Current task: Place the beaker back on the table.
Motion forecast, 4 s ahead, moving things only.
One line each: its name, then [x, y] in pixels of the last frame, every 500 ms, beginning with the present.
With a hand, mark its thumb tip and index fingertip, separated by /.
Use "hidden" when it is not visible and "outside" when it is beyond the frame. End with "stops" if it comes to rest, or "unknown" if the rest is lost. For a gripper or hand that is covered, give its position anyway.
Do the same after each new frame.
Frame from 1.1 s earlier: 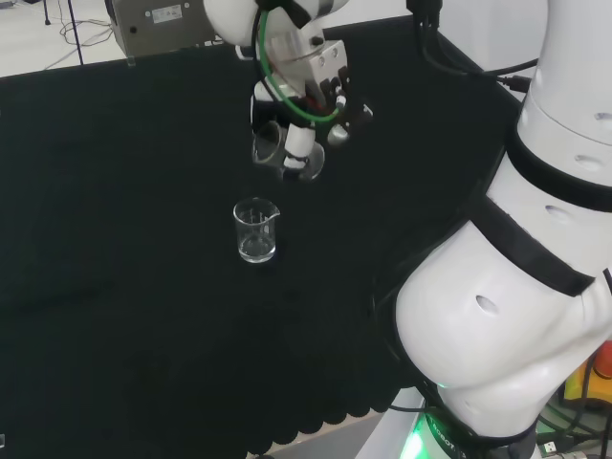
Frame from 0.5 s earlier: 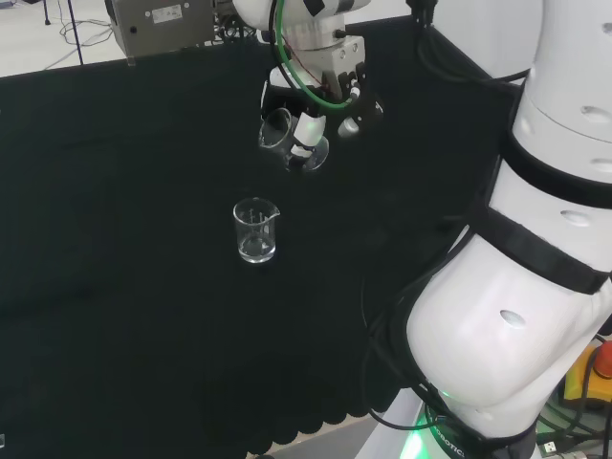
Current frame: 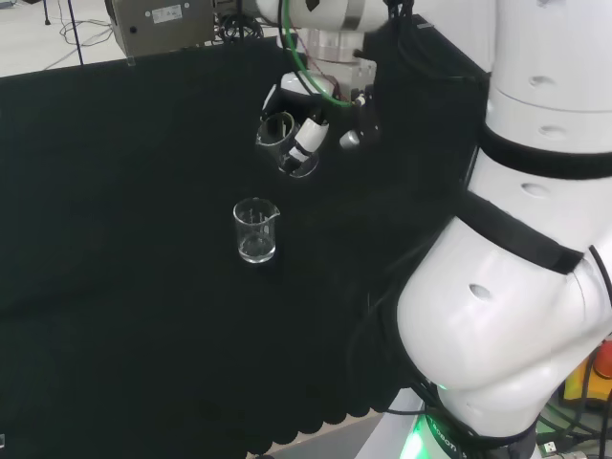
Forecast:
clear glass beaker: [288, 145] [282, 146] [275, 154] [274, 163] [278, 165] [278, 165] [275, 167] stops
five-fingered robot hand: [286, 169]/[269, 133] [280, 166]/[265, 133] [273, 173]/[260, 140] [273, 181]/[261, 148] [277, 183]/[265, 151] [277, 184]/[265, 150] [275, 182]/[259, 147] [270, 174]/[250, 134] [267, 167]/[245, 122]

